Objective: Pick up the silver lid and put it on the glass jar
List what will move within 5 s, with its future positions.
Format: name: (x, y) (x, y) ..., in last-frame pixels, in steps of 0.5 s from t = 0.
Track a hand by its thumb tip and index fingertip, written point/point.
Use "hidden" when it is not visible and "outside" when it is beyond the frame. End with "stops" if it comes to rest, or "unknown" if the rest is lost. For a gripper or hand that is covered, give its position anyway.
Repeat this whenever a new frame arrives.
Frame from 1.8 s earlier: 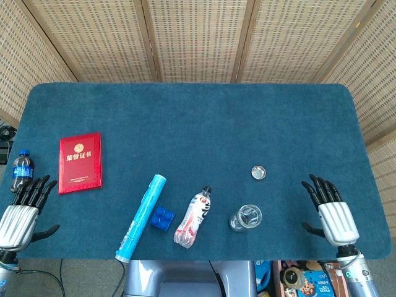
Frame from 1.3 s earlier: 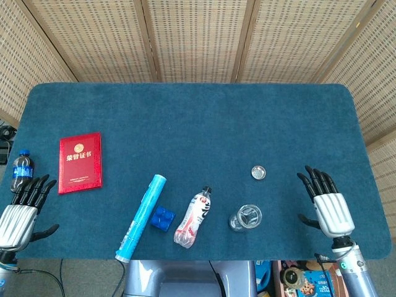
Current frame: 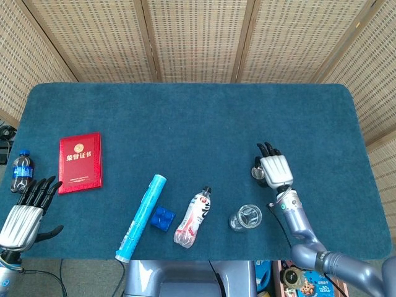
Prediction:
silver round lid: (259, 173) (259, 173) (259, 173) (259, 173) (259, 173) (259, 173) (259, 173) (258, 171) (258, 167) (273, 161) (285, 168)
right robot hand: (258, 181)/(256, 166) (260, 179)/(257, 167) (261, 178)/(259, 167) (261, 178)/(259, 167) (261, 178)/(259, 167) (260, 178)/(259, 168) (260, 176)/(260, 169) (260, 174)/(259, 167) (262, 172)/(259, 163) (274, 165)/(274, 158) (287, 170)/(287, 163)

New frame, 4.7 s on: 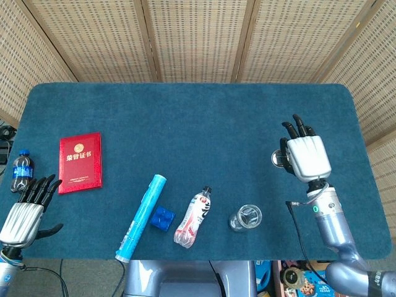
silver round lid: (281, 159) (287, 173) (280, 187) (270, 199) (260, 210) (254, 213) (246, 215) (240, 216) (243, 214) (248, 213) (250, 214)
left robot hand: (62, 225)/(61, 181) (63, 225)/(62, 181) (67, 228)/(66, 183) (68, 229)/(68, 184) stops
right robot hand: (282, 162)/(282, 155) (290, 176)/(290, 169) (282, 189)/(283, 183) (271, 201)/(273, 194) (261, 210)/(262, 205) (253, 213)/(254, 208) (246, 216)/(246, 210) (241, 216)/(241, 211) (245, 215)/(245, 209) (249, 213)/(249, 208) (251, 214)/(252, 209)

